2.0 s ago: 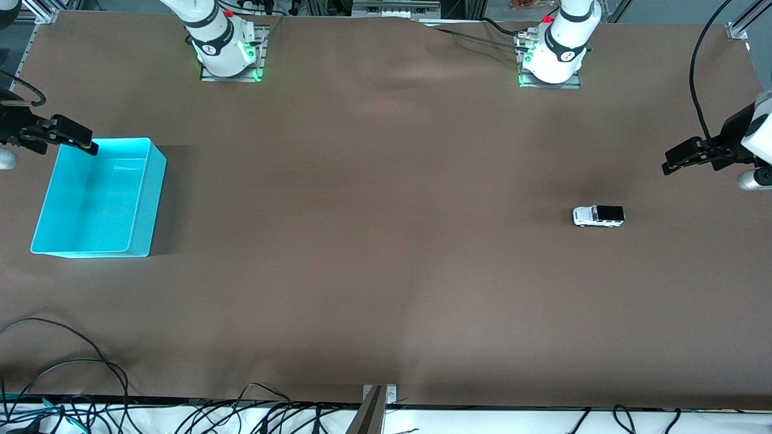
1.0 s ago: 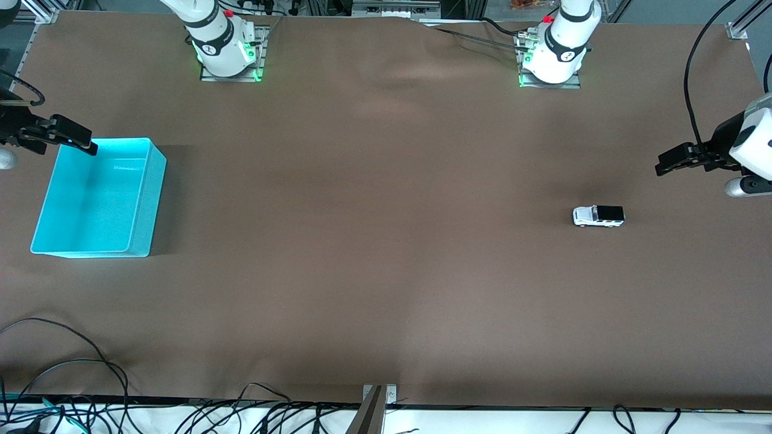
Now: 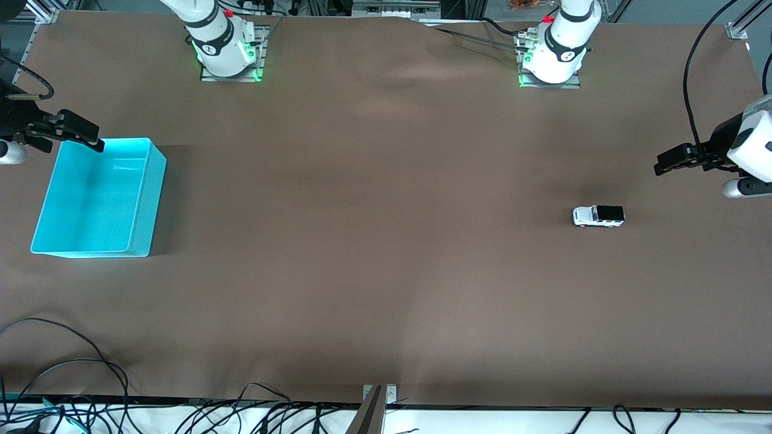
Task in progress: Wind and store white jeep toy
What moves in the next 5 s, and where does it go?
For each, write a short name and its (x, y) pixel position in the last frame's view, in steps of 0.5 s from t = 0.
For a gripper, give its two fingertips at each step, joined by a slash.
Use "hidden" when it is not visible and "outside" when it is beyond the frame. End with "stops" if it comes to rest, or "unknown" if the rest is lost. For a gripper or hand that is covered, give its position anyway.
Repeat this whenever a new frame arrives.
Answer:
robot's left gripper: (658, 170)/(702, 166) (658, 170)/(702, 166) (659, 173)/(702, 168) (656, 183)/(694, 174) (654, 206)/(680, 180) (642, 224)/(650, 190) (624, 225)/(621, 192) (613, 227)/(609, 197) (609, 227)/(605, 202) (607, 223)/(605, 208) (597, 227)/(595, 212)

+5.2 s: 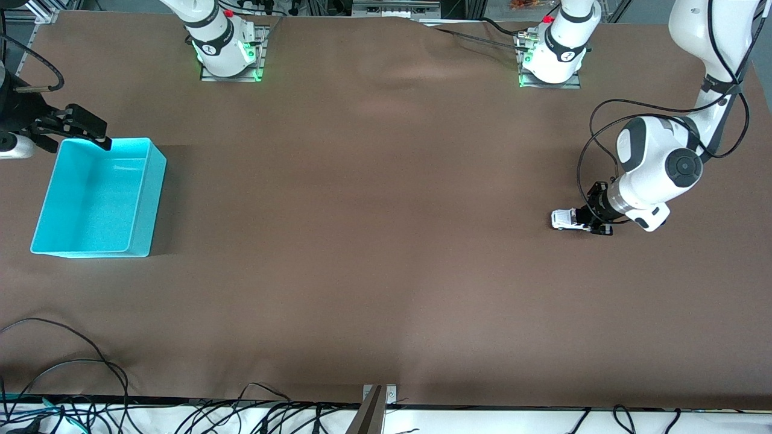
white toy jeep: (577, 219) (566, 213) (577, 215) (598, 216) (615, 217) (617, 217) (602, 217) (573, 217) (540, 217) (506, 217) (471, 218)
robot's left gripper: (585, 227)/(583, 211) (573, 221)/(572, 206) (582, 222)/(580, 207) (605, 224)/(603, 208) (625, 224)/(623, 209) (625, 231)/(622, 205) (644, 240)/(639, 210) (661, 239)/(657, 206) (677, 241)/(684, 205) (698, 234)/(723, 204) (698, 214)/(741, 200)

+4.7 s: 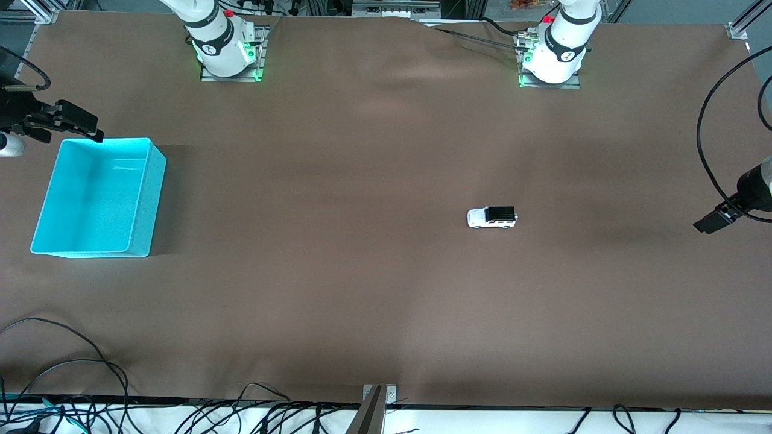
white toy jeep: (492, 217) (457, 218) (425, 218) (408, 218) (398, 218) stops
robot's left gripper: (698, 226)/(732, 202) (695, 206)/(743, 198) (684, 191)/(731, 191) (682, 187)/(729, 187) (681, 185)/(728, 186) stops
robot's right gripper: (51, 139)/(100, 138) (51, 139)/(100, 138) (51, 139)/(100, 138) (51, 138)/(99, 138) (51, 138)/(99, 138) (57, 140)/(105, 140) (87, 159)/(131, 158) (149, 175)/(189, 178) (183, 177)/(219, 184) (228, 188)/(259, 200) (264, 187)/(293, 205)

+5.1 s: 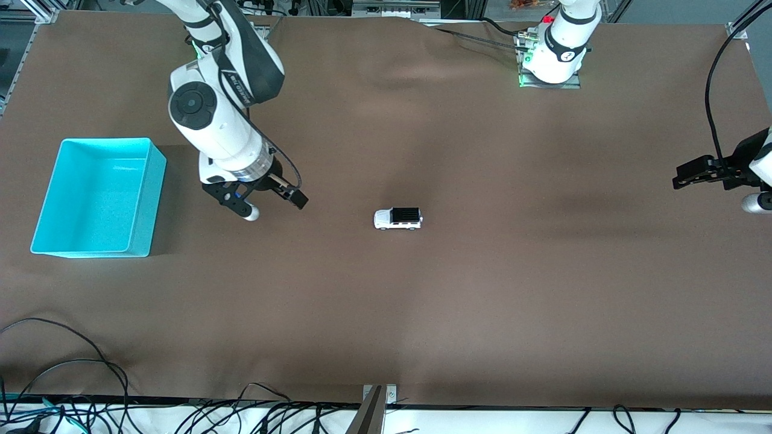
robot's right gripper: (272, 187)/(300, 206) (324, 172)/(349, 193) (358, 172)/(379, 196) (370, 179)/(381, 208) (390, 186)/(390, 217) (395, 188)/(394, 219) (396, 193)/(395, 223) (399, 198)/(399, 226) (399, 200)/(399, 227) (399, 209)/(399, 225) (396, 209)/(396, 225)

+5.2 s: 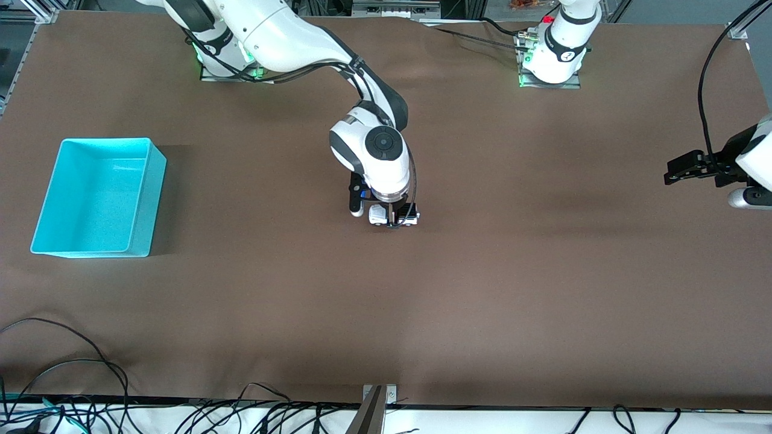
white toy jeep: (394, 215) (370, 222) (345, 233) (319, 242) (293, 244) (261, 232) (225, 215) (190, 201) (160, 197) (142, 191) (124, 185)
robot's left gripper: (668, 179)/(715, 182) (668, 183)/(715, 185) (670, 190)/(717, 192) (668, 193)/(714, 195) stops
robot's right gripper: (394, 208)/(394, 225) (371, 216)/(370, 233) (347, 228)/(345, 247) (319, 234)/(316, 253) (296, 236)/(293, 256) (258, 224)/(258, 244) (223, 202)/(228, 221) (186, 192)/(194, 208) (152, 190)/(163, 204) (117, 181)/(131, 191) (99, 177)/(114, 185)

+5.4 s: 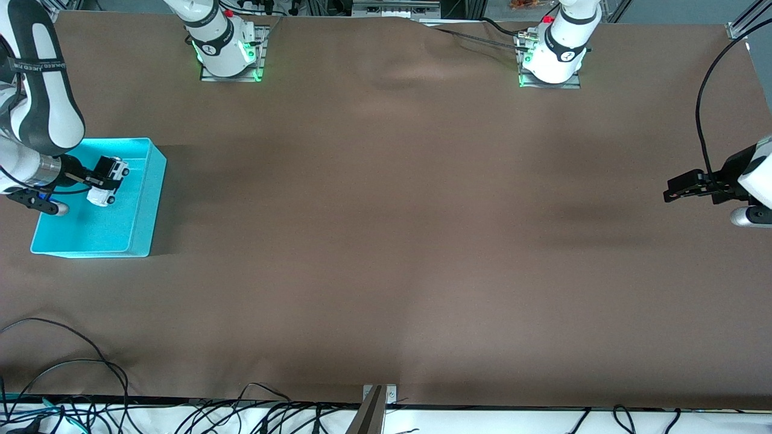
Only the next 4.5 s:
robot's left gripper: (667, 197)/(712, 199) (667, 196)/(711, 198) (666, 196)/(711, 198) (665, 196)/(709, 198) (664, 196)/(709, 198) (664, 196)/(709, 198) (670, 196)/(715, 198) (679, 189)/(727, 192) (687, 187)/(737, 189) (692, 171)/(744, 172)
robot's right gripper: (100, 177)/(116, 184) (87, 173)/(103, 179) (87, 177)/(102, 182) (95, 176)/(109, 182) (91, 171)/(115, 180) (65, 160)/(93, 171) (51, 158)/(81, 169) (25, 131)/(58, 144) (15, 109)/(52, 120) (13, 96)/(50, 106)

